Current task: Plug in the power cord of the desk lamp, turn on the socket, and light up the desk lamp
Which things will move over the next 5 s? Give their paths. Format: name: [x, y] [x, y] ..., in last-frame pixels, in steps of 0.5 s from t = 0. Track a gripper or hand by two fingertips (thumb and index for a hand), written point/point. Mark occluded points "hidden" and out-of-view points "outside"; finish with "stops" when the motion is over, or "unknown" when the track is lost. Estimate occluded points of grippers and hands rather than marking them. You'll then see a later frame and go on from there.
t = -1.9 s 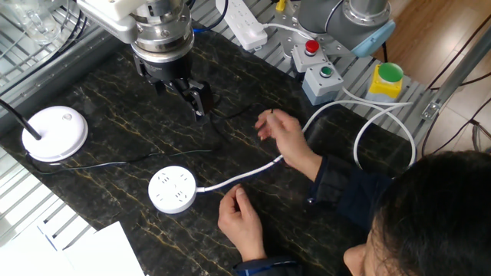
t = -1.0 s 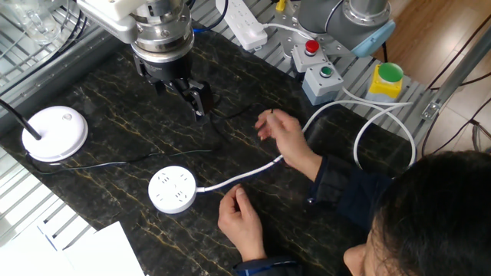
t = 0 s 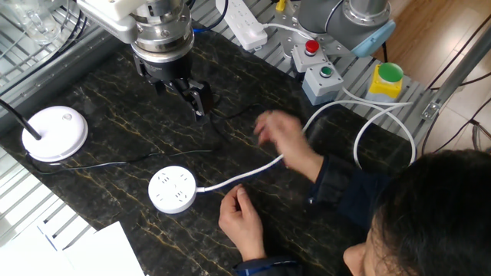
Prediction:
black lamp plug: [255, 132] [250, 139] [252, 166] [252, 160] [246, 144] [234, 165] [225, 180] [244, 149] [247, 138] [236, 140] [226, 145]
hand on the left: [240, 189]/[240, 185] [241, 189]/[241, 185] [241, 189]/[241, 185] [241, 189]/[241, 185] [240, 189]/[237, 185] [238, 190]/[227, 184] [238, 190]/[219, 183] [240, 190]/[230, 183] [243, 190]/[239, 183] [247, 190]/[244, 184] [249, 190]/[246, 184]
hand on the right: [269, 116]/[258, 120] [269, 117]/[258, 118] [255, 140]/[247, 153] [257, 140]/[247, 153] [257, 132]/[246, 141] [248, 155]/[237, 159] [241, 178]/[236, 174] [255, 136]/[245, 143] [257, 127]/[246, 131] [249, 131]/[240, 134] [243, 135]/[234, 137]
gripper: [198, 114]/[165, 91] [166, 122]/[166, 122] [155, 132]/[155, 132] [176, 130]/[176, 130] [195, 131]/[194, 131] [196, 132]/[196, 131] [188, 132]/[187, 132] [179, 125]/[178, 125] [174, 121]/[173, 121] [185, 123]/[184, 123] [227, 135]/[226, 135]

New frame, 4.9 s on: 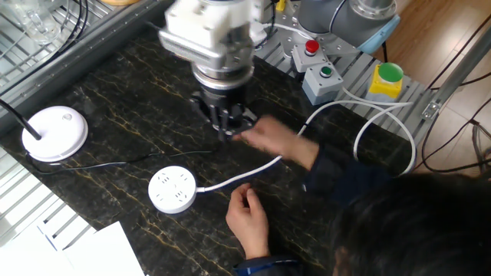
black lamp plug: [226, 143] [227, 152] [230, 169] [232, 182] [229, 158] [227, 132] [229, 133] [229, 138] [230, 141] stops
hand on the left: [250, 190]/[248, 184] [242, 188]/[237, 183] [238, 188]/[229, 184] [235, 189]/[224, 184] [237, 187]/[229, 181] [249, 186]/[244, 181] stops
hand on the right: [242, 135]/[234, 138] [244, 135]/[235, 133] [242, 148]/[234, 144] [239, 158]/[234, 159] [247, 136]/[242, 133] [255, 125]/[249, 110] [254, 117]/[249, 100] stops
gripper: [226, 135]/[226, 135] [239, 137]/[232, 135] [246, 129]/[220, 123] [246, 128]/[221, 121] [245, 129]/[223, 122] [251, 132]/[226, 125] [246, 136]/[222, 129] [244, 142]/[224, 135] [243, 147]/[225, 139] [242, 148]/[226, 141] [239, 147]/[229, 143]

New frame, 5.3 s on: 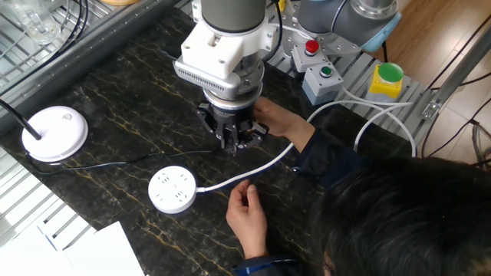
black lamp plug: [229, 143] [226, 144] [216, 149] [209, 153] [201, 158] [179, 161] [164, 172] [167, 178] [171, 180] [172, 178] [170, 172]
round white power socket: [173, 189] [173, 189] [173, 189] [187, 192] [201, 195] [175, 191] [185, 193] [167, 192] [150, 195] [165, 192] [172, 194]
hand on the left: [252, 186]/[248, 181] [254, 186]/[251, 183] [265, 187]/[256, 189] [261, 187]/[253, 191] [258, 188]/[249, 192] [257, 188]/[249, 191] [258, 187]/[250, 192] [257, 188]/[249, 192] [255, 188]/[248, 192] [255, 186]/[249, 191] [245, 190]/[236, 192]
hand on the right: [252, 117]/[249, 104] [251, 125]/[246, 111] [246, 151]/[240, 132] [260, 177]/[252, 163] [273, 203]/[264, 193] [253, 195]/[245, 189] [267, 202]/[259, 191] [251, 194]/[243, 184] [239, 177]/[230, 172] [247, 162]/[239, 156] [250, 164]/[241, 164]
gripper: [234, 146]/[233, 146] [231, 146]/[230, 146] [219, 150]/[218, 149] [213, 155]/[213, 155] [206, 158]/[205, 158] [180, 163]/[179, 163] [164, 175]/[164, 175] [170, 181]/[169, 180] [175, 182]/[175, 182] [176, 181]/[176, 180] [174, 173]/[173, 173]

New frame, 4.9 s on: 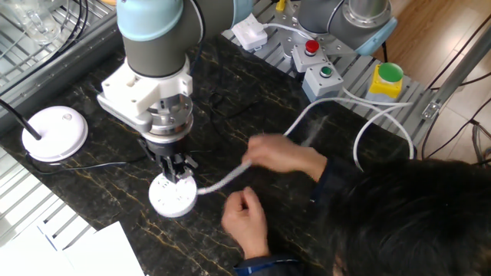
black lamp plug: [170, 173] [170, 165] [176, 158] [174, 164] [176, 169] [177, 172] stops
hand on the left: [248, 188]/[240, 192] [232, 197]/[217, 189] [243, 199]/[219, 184] [246, 199]/[222, 181] [245, 199]/[222, 181] [245, 199]/[222, 182] [244, 199]/[220, 183] [242, 198]/[219, 184] [242, 198]/[219, 185] [241, 196]/[223, 187] [241, 194]/[228, 189]
hand on the right: [251, 163]/[242, 162] [245, 169]/[236, 172] [245, 158]/[235, 159] [247, 154]/[237, 155] [247, 154]/[237, 155] [247, 154]/[238, 155] [249, 156]/[239, 156] [251, 160]/[241, 161] stops
gripper: [175, 177]/[175, 177] [175, 167]/[174, 167] [181, 158]/[180, 158] [178, 165]/[178, 165] [180, 172]/[180, 172] [181, 173]/[180, 173] [181, 173]/[180, 172] [181, 174]/[181, 174] [180, 175]/[180, 175] [179, 178]/[179, 177] [178, 179]/[178, 179]

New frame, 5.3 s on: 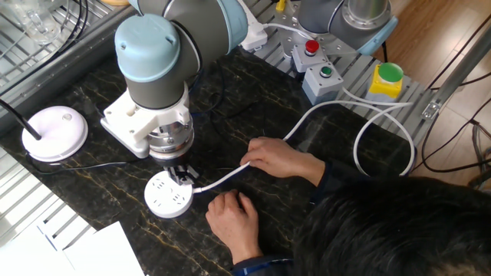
black lamp plug: [175, 176] [171, 178] [168, 181] [161, 180] [161, 183] [162, 186] [162, 188] [163, 189] [162, 187] stops
gripper: [177, 180]/[177, 179] [185, 186]/[166, 171] [174, 186]/[163, 179] [165, 184]/[165, 184] [166, 190]/[165, 189] [165, 193]/[165, 192] [166, 193]/[166, 193] [167, 195]/[167, 195] [168, 190]/[168, 190] [166, 189]/[165, 189] [163, 192]/[163, 191]

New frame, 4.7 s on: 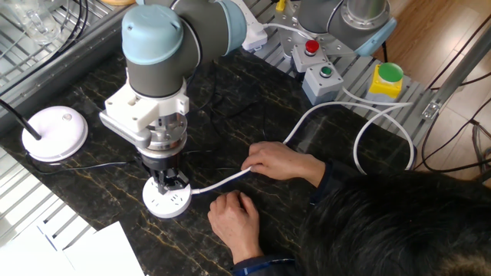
black lamp plug: [161, 186] [158, 188] [162, 191] [161, 191] [160, 189] [160, 188] [161, 188] [161, 190] [163, 192] [168, 193] [184, 193]
gripper: [166, 190]/[165, 190] [162, 193]/[162, 193] [166, 195]/[166, 195] [165, 195]/[164, 195] [163, 192]/[163, 192] [166, 189]/[166, 189] [163, 189]/[163, 189] [164, 194]/[164, 194] [165, 195]/[165, 195] [167, 196]/[166, 195] [186, 195]/[186, 195]

